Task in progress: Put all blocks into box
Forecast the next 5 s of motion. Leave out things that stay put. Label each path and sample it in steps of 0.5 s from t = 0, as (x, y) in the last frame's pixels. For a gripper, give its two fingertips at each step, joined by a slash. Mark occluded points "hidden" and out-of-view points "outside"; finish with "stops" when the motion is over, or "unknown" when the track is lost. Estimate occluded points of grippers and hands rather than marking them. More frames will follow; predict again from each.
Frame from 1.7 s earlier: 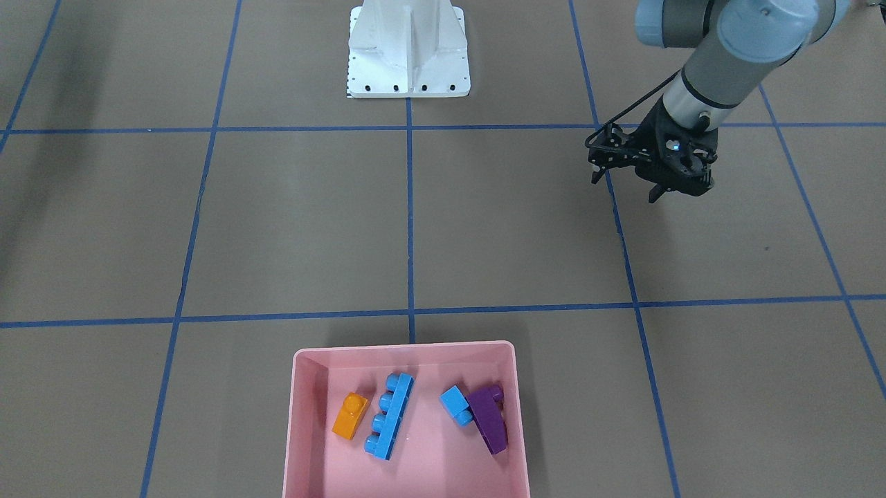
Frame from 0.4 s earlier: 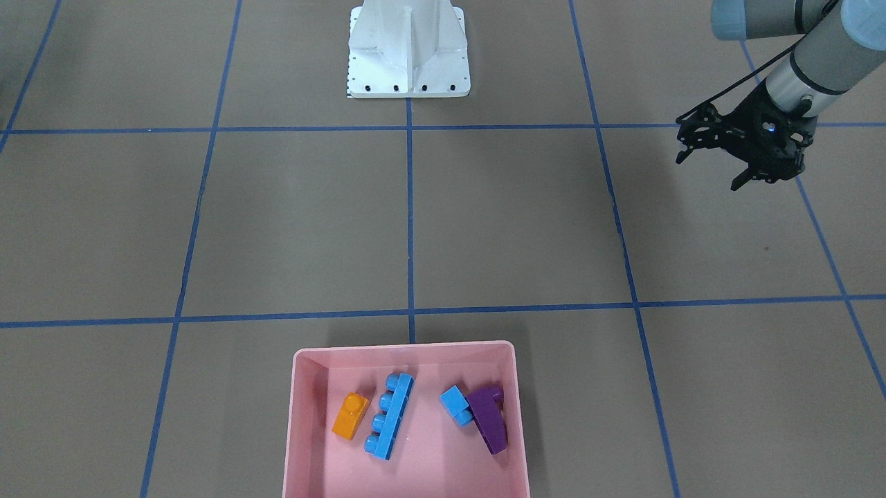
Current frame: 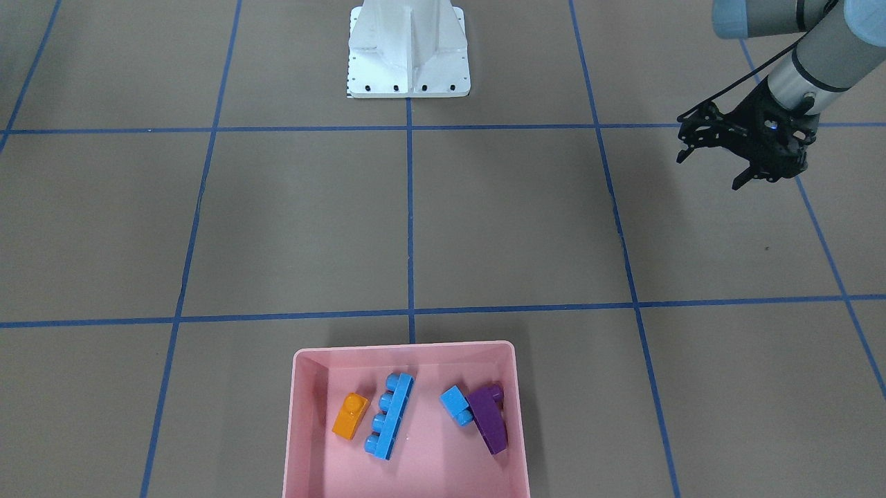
green block: hidden hidden hidden hidden hidden hidden hidden (25, 251) (127, 280) (218, 323) (308, 366)
robot's right gripper: outside outside outside outside outside outside outside (25, 258)/(3, 264) (133, 285)/(107, 290) (290, 339)/(262, 339) (387, 373)/(361, 368)

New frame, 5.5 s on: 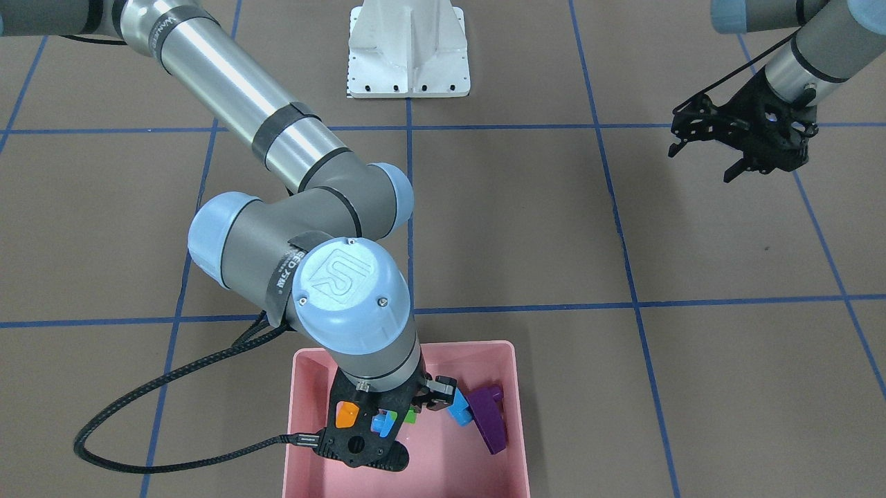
green block: (393, 408) (401, 410) (409, 412) (417, 414) (415, 417) stops
robot's left gripper: (724, 178)/(673, 154) (724, 178)/(673, 155) (724, 178)/(673, 155) (725, 176)/(674, 153) (769, 173)/(716, 151) (878, 158)/(819, 145) outside/(882, 126) outside stops
robot's right gripper: (416, 407)/(392, 402) (421, 423)/(399, 417) (441, 421)/(404, 411) (463, 414)/(401, 399) (415, 359)/(346, 349) (275, 322)/(207, 320) (121, 288)/(51, 294) outside outside outside outside

